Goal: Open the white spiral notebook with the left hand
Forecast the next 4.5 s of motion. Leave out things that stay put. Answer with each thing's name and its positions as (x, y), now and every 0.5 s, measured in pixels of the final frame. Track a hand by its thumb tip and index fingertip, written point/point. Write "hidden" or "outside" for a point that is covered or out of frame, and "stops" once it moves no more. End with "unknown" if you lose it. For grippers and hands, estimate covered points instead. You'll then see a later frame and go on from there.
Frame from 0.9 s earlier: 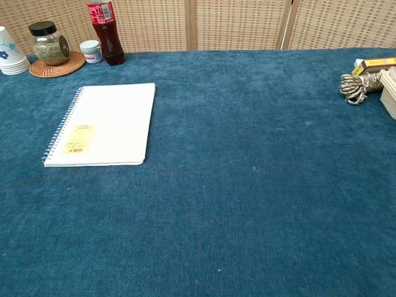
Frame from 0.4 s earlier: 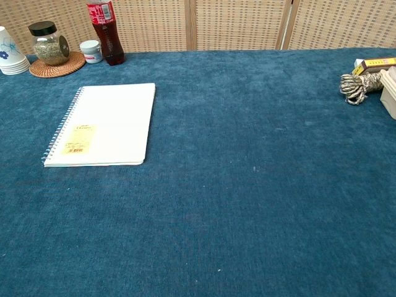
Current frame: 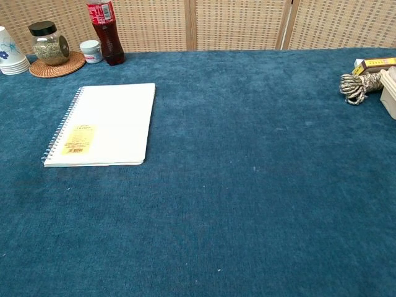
white spiral notebook: (104, 126) (104, 126) (104, 126) (103, 124) (97, 120) (90, 114) (70, 100) (67, 114) (67, 118) (67, 118)
left robot hand: outside (88, 158)/(118, 95) (134, 166)/(157, 111) (142, 163)/(161, 107) (132, 146)/(148, 94) (91, 110)/(103, 60) outside outside outside outside

